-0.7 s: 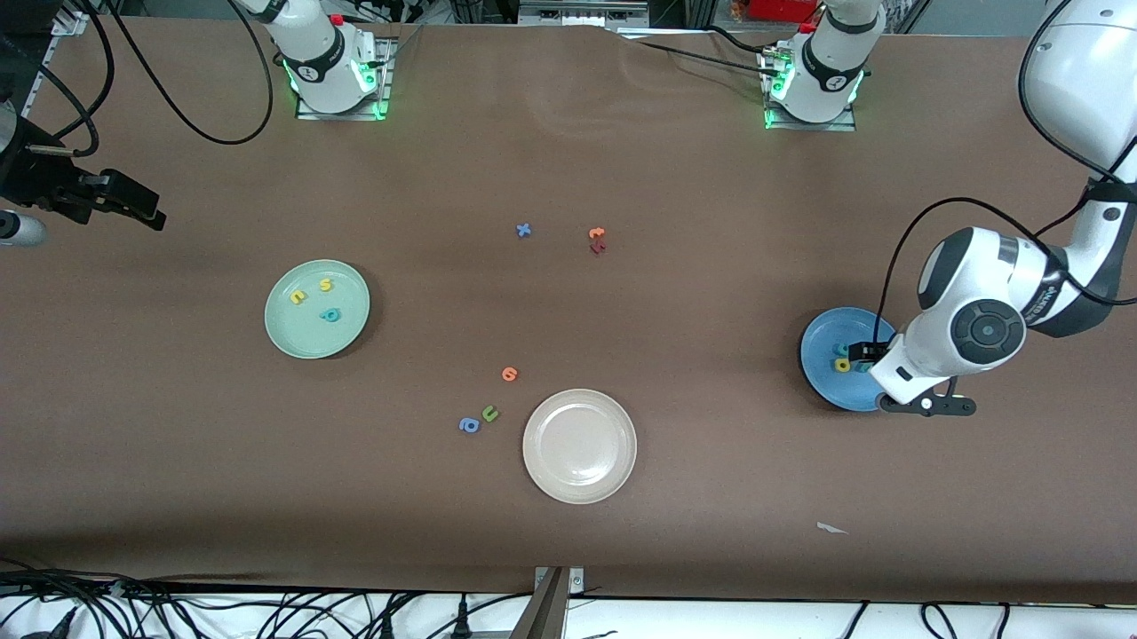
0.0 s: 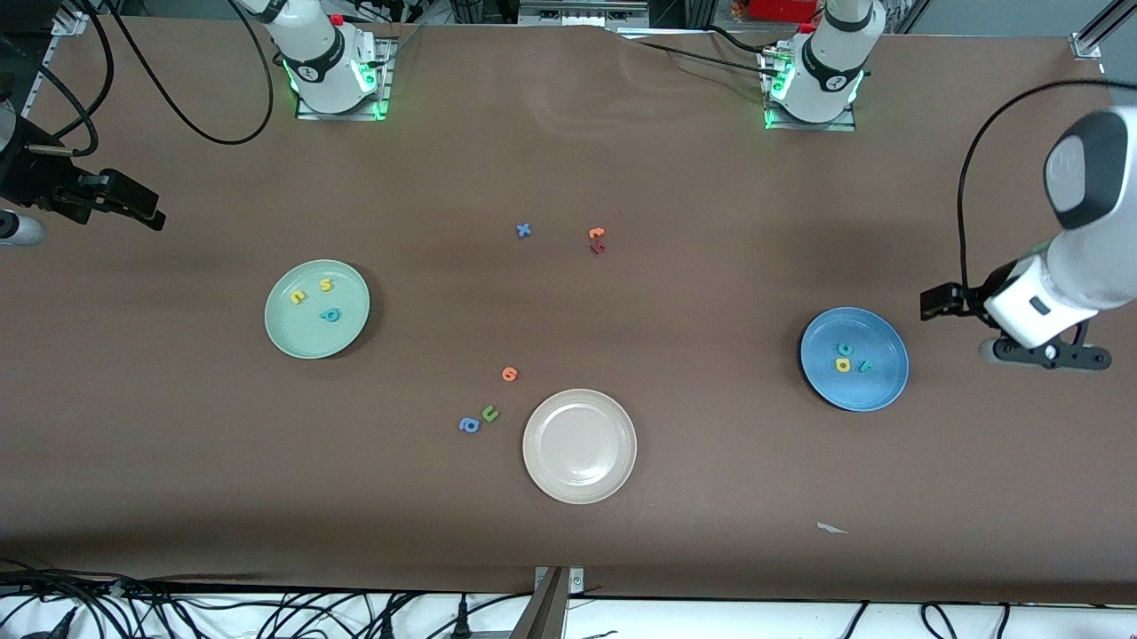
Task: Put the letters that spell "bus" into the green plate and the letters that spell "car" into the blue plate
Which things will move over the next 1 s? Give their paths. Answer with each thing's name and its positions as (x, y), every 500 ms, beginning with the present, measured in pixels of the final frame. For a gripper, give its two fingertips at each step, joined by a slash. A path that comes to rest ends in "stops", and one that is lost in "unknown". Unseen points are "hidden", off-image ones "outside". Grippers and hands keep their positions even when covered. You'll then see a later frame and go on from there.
robot's left gripper: (922, 313)/(985, 319) (960, 268)/(1032, 274) (953, 269)/(1023, 276)

